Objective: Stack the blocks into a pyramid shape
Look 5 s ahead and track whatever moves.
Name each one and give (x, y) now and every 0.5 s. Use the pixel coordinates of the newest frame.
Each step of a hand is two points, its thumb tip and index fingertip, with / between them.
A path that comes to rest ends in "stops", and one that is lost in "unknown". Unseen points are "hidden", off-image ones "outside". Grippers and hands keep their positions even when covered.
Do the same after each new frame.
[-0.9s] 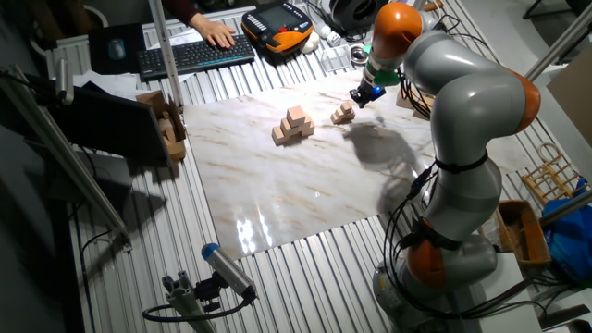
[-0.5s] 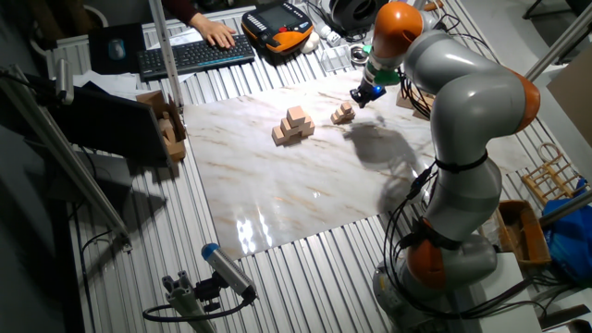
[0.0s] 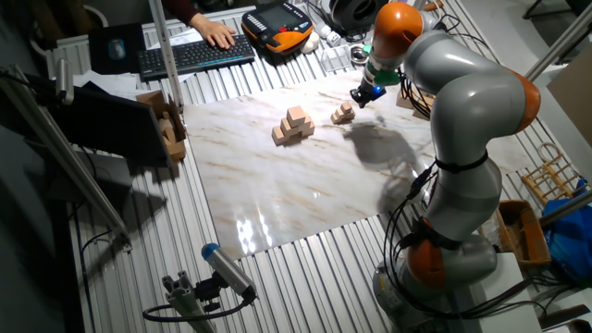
human hand: (235, 32)/(233, 44) (235, 32)/(233, 44) (220, 22)/(217, 33) (191, 19)/(188, 28) (127, 48)/(115, 50) stops

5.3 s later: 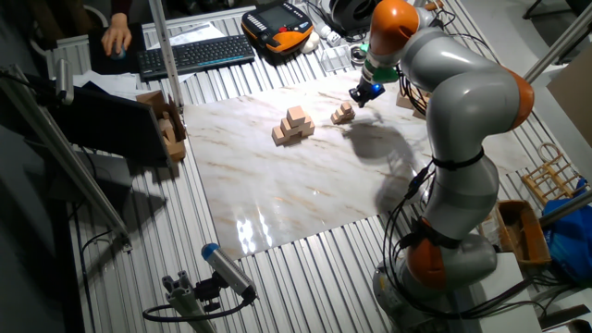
human hand: (126, 49)/(118, 53) (126, 49)/(118, 53) (126, 49)/(118, 53) (126, 49)/(118, 53) (126, 49)/(118, 53) (126, 50)/(118, 53) (127, 48)/(120, 52) (126, 48)/(120, 52) (125, 48)/(119, 52) (124, 49)/(118, 53) (155, 45)/(150, 49)

